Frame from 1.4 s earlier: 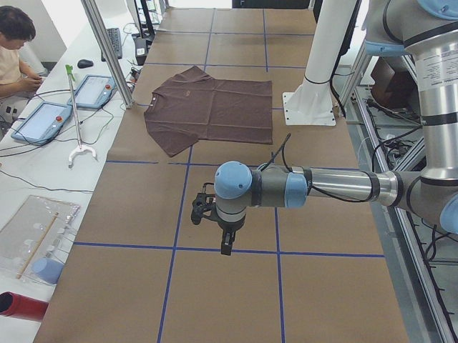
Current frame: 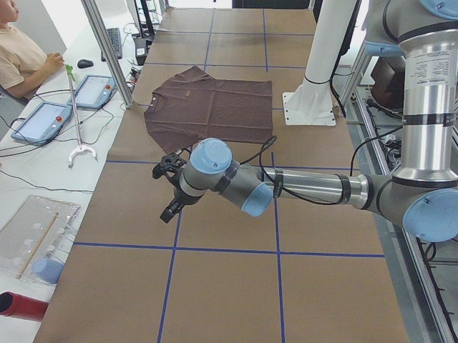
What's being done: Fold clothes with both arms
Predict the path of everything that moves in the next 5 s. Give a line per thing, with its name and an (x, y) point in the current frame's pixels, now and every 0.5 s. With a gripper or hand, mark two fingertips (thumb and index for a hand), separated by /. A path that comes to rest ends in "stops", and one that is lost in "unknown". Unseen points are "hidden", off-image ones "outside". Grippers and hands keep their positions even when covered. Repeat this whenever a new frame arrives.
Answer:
human hand on the left: (59, 57)/(64, 61) (55, 62)/(60, 67) (52, 68)/(56, 72) (48, 73)/(52, 77) (47, 71)/(51, 77) (46, 70)/(50, 75) (46, 68)/(51, 73) stops
human hand on the right: (55, 54)/(61, 56) (53, 55)/(59, 59) (51, 56)/(57, 61) (50, 57)/(55, 64) (47, 60)/(52, 66) (46, 62)/(51, 68) (47, 61)/(51, 67) stops
robot's left gripper: (168, 218)/(187, 199) (166, 208)/(185, 190) (169, 204)/(188, 186) stops
robot's right gripper: (216, 3)/outside (202, 15)/(200, 9) (193, 48)/(193, 43) (190, 63)/(192, 58) (194, 69)/(195, 64) (195, 71)/(196, 66) (195, 71)/(196, 66) (194, 70)/(194, 68) (189, 70)/(189, 69) (187, 80)/(187, 80) (185, 84)/(187, 82)

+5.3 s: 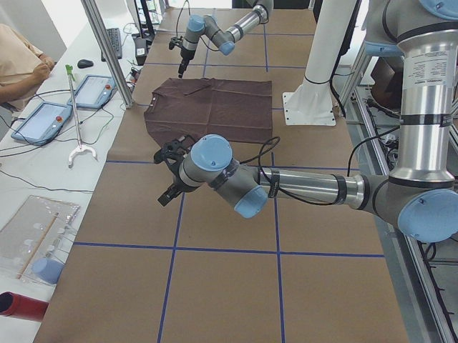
human hand on the left: (46, 66)/(50, 70) (46, 65)/(51, 69) (47, 65)/(53, 68) (47, 64)/(53, 67) (45, 62)/(52, 64) (45, 62)/(51, 64) (45, 61)/(50, 63) (44, 61)/(49, 63) (45, 62)/(50, 65) (27, 47)/(29, 46) (3, 25)/(2, 20)
robot's left gripper: (166, 201)/(186, 183) (163, 181)/(182, 164) (161, 165)/(172, 147) (159, 157)/(163, 144) (165, 158)/(167, 147) (170, 160)/(172, 150) (171, 159)/(173, 150) (171, 158)/(172, 150) (170, 153)/(171, 152) (169, 140)/(169, 140) (174, 123)/(174, 122)
robot's right gripper: (182, 80)/(185, 74) (185, 55)/(187, 49) (197, 25)/(197, 21) (206, 13)/(204, 9) stops

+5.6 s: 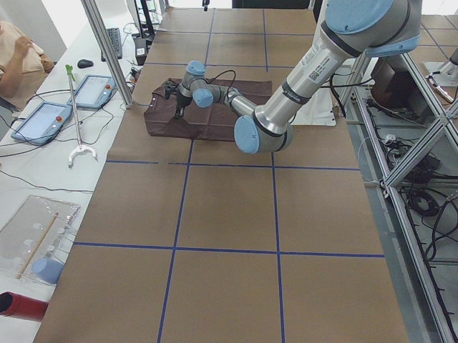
human hand on the left: (26, 41)/(29, 37) (35, 52)/(39, 51) (45, 63)/(50, 65) stops
robot's left gripper: (176, 119)/(176, 119) (179, 119)/(180, 113) (191, 115)/(196, 103) (217, 118)/(221, 104) (249, 127)/(249, 114) (269, 137)/(267, 130) (270, 142)/(269, 136) (270, 144)/(269, 138) (270, 146)/(269, 139) (270, 144)/(269, 141) (270, 140)/(270, 140)
robot's right gripper: (206, 12)/(204, 8) (206, 14)/(204, 10) (212, 29)/(213, 25) (232, 53)/(235, 49) (258, 66)/(262, 63) (263, 68)/(266, 64) stops

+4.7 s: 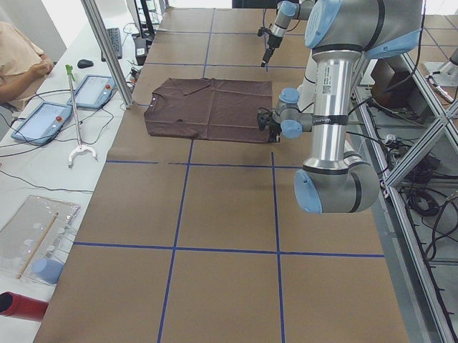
brown T-shirt: (210, 110) (210, 110) (210, 109) (210, 109) (210, 108) (210, 107) (215, 107) (222, 107) (222, 107) (216, 109) (212, 111)
robot's left gripper: (270, 142)/(270, 142) (270, 139)/(270, 138) (270, 136)/(270, 135) (270, 134)/(270, 134) (270, 134)/(270, 134) (270, 133)/(270, 133) (280, 112)/(280, 112) (289, 93)/(289, 92) (266, 94)/(266, 94) (232, 99)/(232, 99) (207, 111)/(208, 110)
robot's right gripper: (262, 68)/(266, 64) (266, 72)/(269, 68) (268, 80)/(271, 75) (269, 83)/(272, 79) (269, 84)/(270, 82) (269, 82)/(269, 82) (272, 66)/(272, 66) (277, 49)/(278, 49) (262, 48)/(262, 47) (239, 51)/(239, 51) (218, 60)/(218, 60)

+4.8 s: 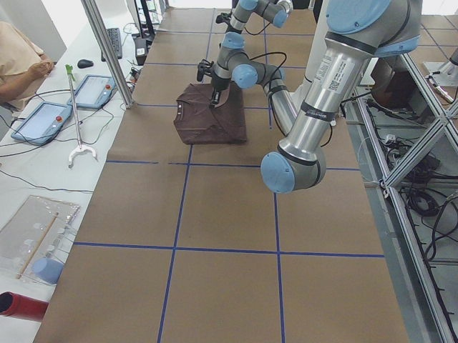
brown T-shirt: (212, 111) (211, 112) (211, 113) (211, 114) (211, 114) (211, 114) (211, 114) (211, 114) (211, 114) (204, 117) (194, 123)
robot's left gripper: (215, 105)/(215, 105) (196, 125)/(196, 125) (192, 137)/(192, 137) (192, 139)/(192, 139) (194, 139)/(197, 128) (220, 143)/(222, 129) (238, 141)/(238, 133) (241, 144)/(241, 135) (242, 141)/(242, 139) (237, 141)/(237, 141) (192, 153)/(192, 153)
robot's right gripper: (225, 55)/(225, 55) (205, 69)/(205, 69) (199, 77)/(200, 77) (199, 78)/(201, 78) (200, 77)/(205, 71) (204, 71)/(210, 64) stops

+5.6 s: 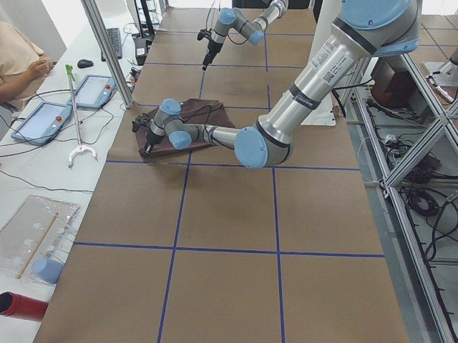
brown T-shirt: (183, 129) (181, 130) (181, 131) (181, 131) (181, 131) (181, 131) (182, 130) (183, 128) (184, 126) (199, 117) (214, 108)
human hand on the left: (44, 61)/(50, 63) (44, 61)/(50, 63) (44, 61)/(49, 63) (44, 62)/(49, 64) (44, 61)/(49, 63) (44, 59)/(49, 61) outside outside outside outside (32, 44)/(29, 41)
robot's left gripper: (146, 155)/(146, 155) (138, 159)/(143, 153) (144, 158)/(154, 146) (146, 157)/(155, 145) (147, 158)/(156, 145) (147, 158)/(157, 146) (147, 158)/(157, 146) (147, 158)/(157, 146) (149, 157)/(159, 144) (153, 152)/(162, 140) (155, 151)/(164, 139)
robot's right gripper: (204, 71)/(210, 64) (202, 74)/(208, 68) (195, 89)/(202, 83) (197, 100)/(201, 94) (197, 103)/(202, 97) (198, 105)/(201, 100) (198, 105)/(201, 101) (199, 103)/(199, 103) (202, 98)/(202, 98) (228, 86)/(228, 86) (242, 83)/(242, 83)

